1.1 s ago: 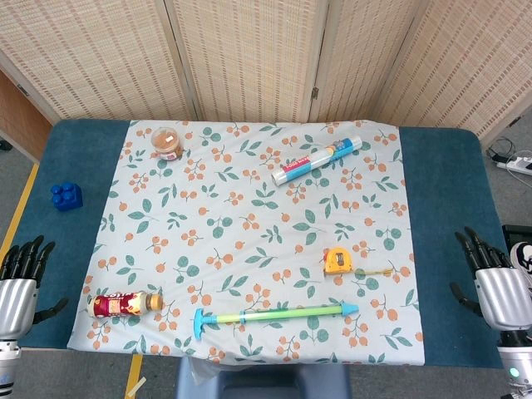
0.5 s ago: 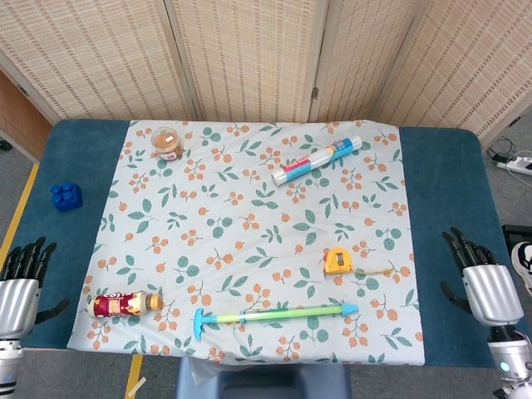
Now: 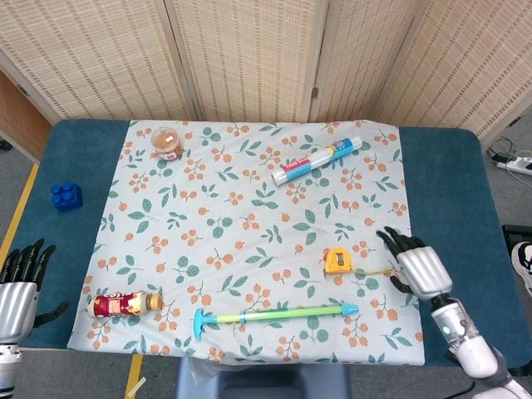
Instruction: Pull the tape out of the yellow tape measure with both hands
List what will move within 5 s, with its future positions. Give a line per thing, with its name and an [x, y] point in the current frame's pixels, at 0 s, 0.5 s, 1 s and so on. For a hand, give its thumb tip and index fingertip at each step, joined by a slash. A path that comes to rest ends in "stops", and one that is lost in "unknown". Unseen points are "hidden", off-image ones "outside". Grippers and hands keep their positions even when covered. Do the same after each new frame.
yellow tape measure: [338, 261] [338, 261] [338, 261] [334, 261] [311, 257] [259, 244] [234, 244] [231, 246] [230, 248] [231, 248] [234, 245]
left robot hand: [66, 304]/[54, 246] [65, 306]/[53, 248] [66, 304]/[54, 247] [71, 299]/[58, 241] [109, 278]/[97, 219] [178, 262]/[172, 198] [214, 266]/[214, 201] [228, 264]/[229, 204] [229, 260]/[232, 200] [227, 257]/[229, 199] [220, 250]/[223, 203]
right robot hand: [391, 278]/[377, 233] [357, 277]/[335, 239] [348, 277]/[326, 243] [342, 275]/[324, 246] [317, 271]/[303, 242] [260, 262]/[252, 228] [234, 262]/[228, 228] [231, 263]/[225, 228] [229, 263]/[224, 231] [231, 264]/[226, 230] [234, 262]/[228, 228]

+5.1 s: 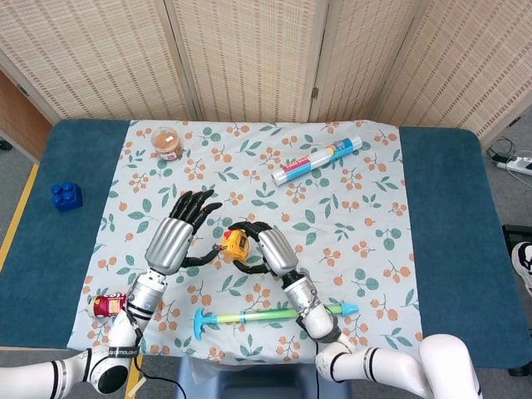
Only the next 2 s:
yellow tape measure: [234, 244] [235, 243] [239, 240] [256, 239] [296, 240]
left robot hand: [219, 249]/[221, 204] [209, 234]/[220, 219] [209, 233]/[215, 232] [185, 225]/[191, 223] [135, 211]/[142, 208]
right robot hand: [234, 262]/[229, 228] [234, 260]/[229, 226] [238, 257]/[234, 223] [256, 255]/[250, 222] [297, 255]/[290, 223]

